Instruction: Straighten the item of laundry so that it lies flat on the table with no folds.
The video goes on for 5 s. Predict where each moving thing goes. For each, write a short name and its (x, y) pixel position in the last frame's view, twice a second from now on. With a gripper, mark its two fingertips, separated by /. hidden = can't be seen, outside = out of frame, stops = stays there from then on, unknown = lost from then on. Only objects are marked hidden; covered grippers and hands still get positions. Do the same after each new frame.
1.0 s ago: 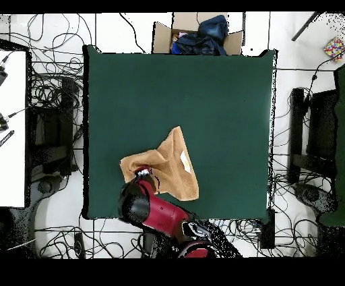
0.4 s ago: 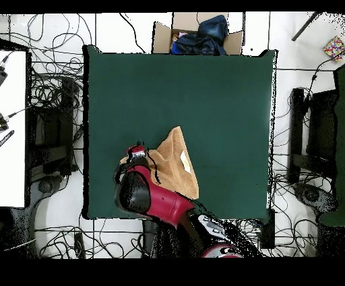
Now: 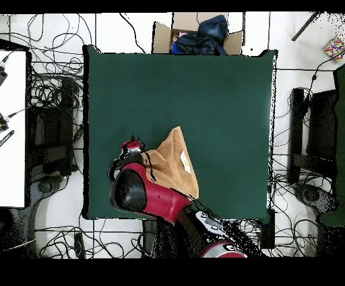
gripper: (136, 140)/(138, 149) (140, 152)/(142, 162) (163, 177)/(166, 187) (193, 192)/(196, 202) (235, 226)/(238, 238) (244, 215)/(252, 226) (235, 197)/(244, 206) (223, 206)/(230, 215) (197, 218)/(203, 226) (195, 210)/(199, 218) (193, 211)/(197, 219)

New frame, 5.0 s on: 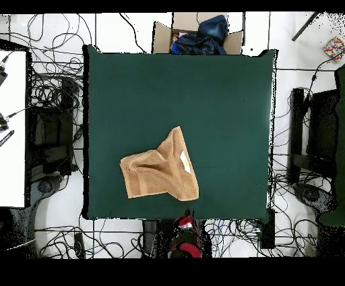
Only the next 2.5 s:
gripper: (187, 211)/(191, 220) (176, 210)/(181, 219) (171, 214)/(172, 214) (170, 216)/(170, 216) (165, 216)/(165, 216) (164, 213)/(164, 213)

